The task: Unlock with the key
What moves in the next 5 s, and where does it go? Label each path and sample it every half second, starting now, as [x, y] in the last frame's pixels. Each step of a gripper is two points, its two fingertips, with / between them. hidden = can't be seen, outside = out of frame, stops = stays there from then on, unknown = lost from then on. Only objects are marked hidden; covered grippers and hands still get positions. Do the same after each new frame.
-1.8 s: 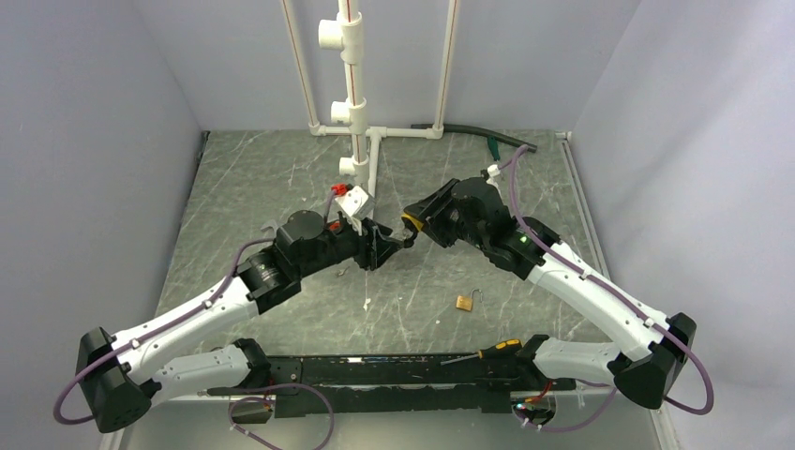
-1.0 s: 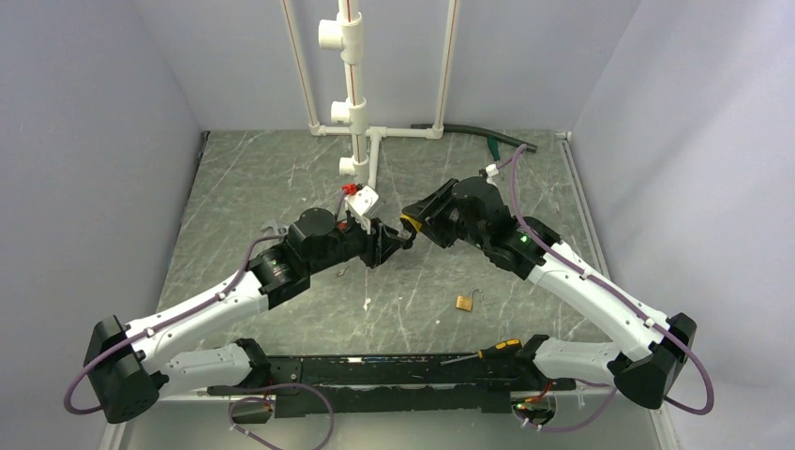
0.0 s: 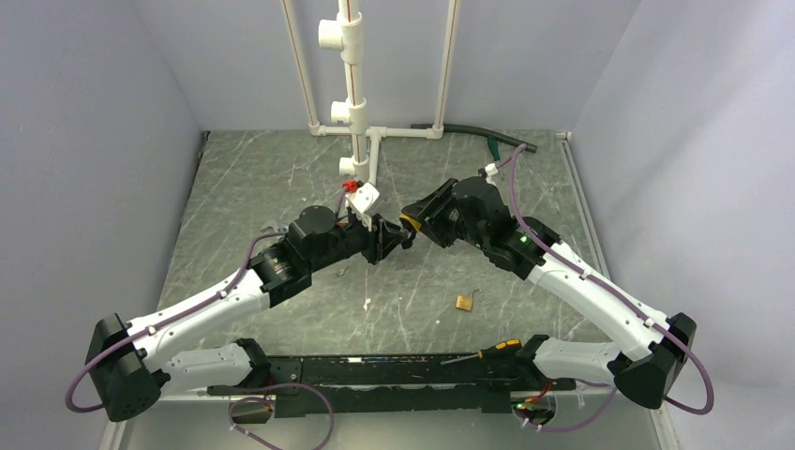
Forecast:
yellow padlock with black shackle: [410, 224] [411, 220] hidden hidden hidden [416, 238] [414, 241] [409, 254] [411, 254] [413, 258] [410, 270]
small keys on a ring: hidden hidden hidden hidden hidden [422, 266] [419, 268] [417, 276] [419, 276] [431, 282] [426, 295]
robot's left gripper: [400, 228]/[406, 235] [406, 227]/[406, 227] [410, 228]/[410, 228] [401, 215]/[414, 234] [369, 220]/[395, 252] [389, 221]/[416, 242] [388, 221]/[413, 239] [382, 208]/[409, 225] [387, 216]/[413, 234] [384, 215]/[410, 236] [385, 228]/[405, 263]
robot's right gripper: [406, 210]/[417, 223] [407, 206]/[418, 219] [411, 209]/[424, 222] [411, 209]/[426, 222] [419, 226]/[435, 233] [408, 248]/[420, 242] [406, 248]/[416, 240] [402, 260]/[411, 249] [404, 261]/[413, 251] [408, 263]/[416, 253] [408, 276]/[411, 264]

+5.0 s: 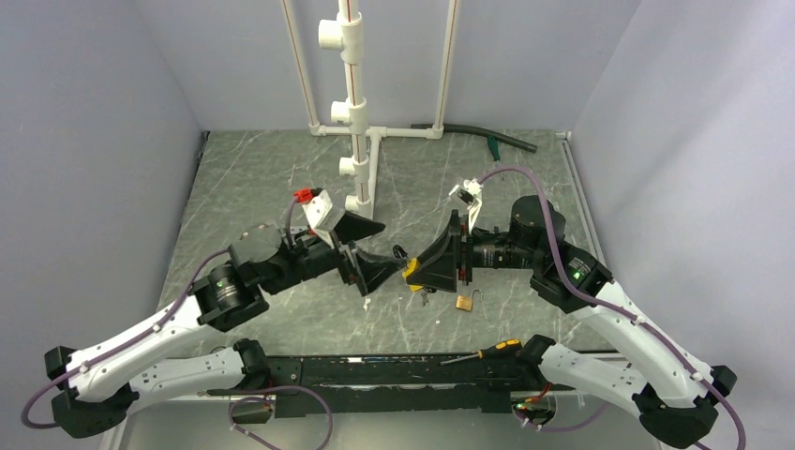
yellow padlock with black shackle: [410, 270] [409, 276] [411, 286] [410, 265] [420, 235] [428, 233] [436, 237] stops
small keys on a ring: [426, 295] [422, 301] [425, 306] [423, 289] hidden [443, 255] stops
robot's left gripper: [385, 226]/[406, 260] [405, 257]/[406, 302] [401, 273]/[401, 285] [398, 259]/[399, 263] [397, 251]/[399, 254] [365, 239]/[393, 261] [339, 253]/[371, 273] [320, 254]/[355, 273] [313, 257]/[348, 276] stops
robot's right gripper: [408, 276]/[412, 263] [406, 283]/[405, 269] [410, 290]/[407, 276] [404, 269]/[408, 256] [418, 232]/[435, 227] [427, 228]/[445, 225] [431, 238]/[446, 238] [426, 224]/[460, 227] [448, 238]/[482, 252] [460, 266]/[490, 284] [458, 279]/[487, 296]

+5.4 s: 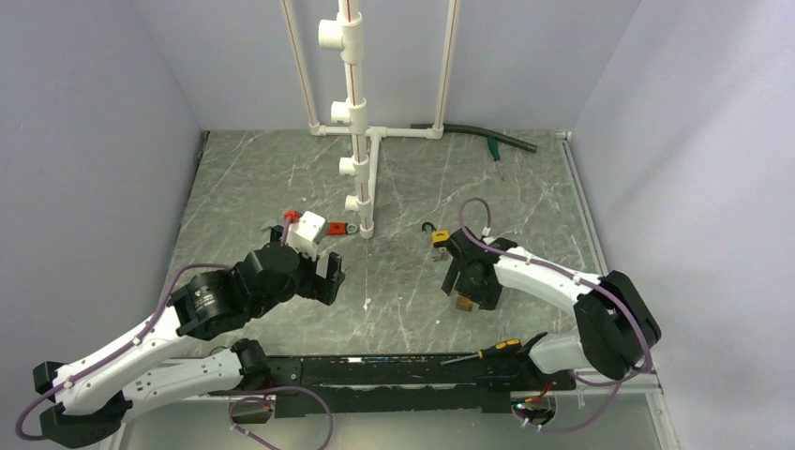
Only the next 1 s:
robot's right gripper: [452, 293]/[481, 305] [448, 289]/[482, 302] [457, 250]/[491, 261]

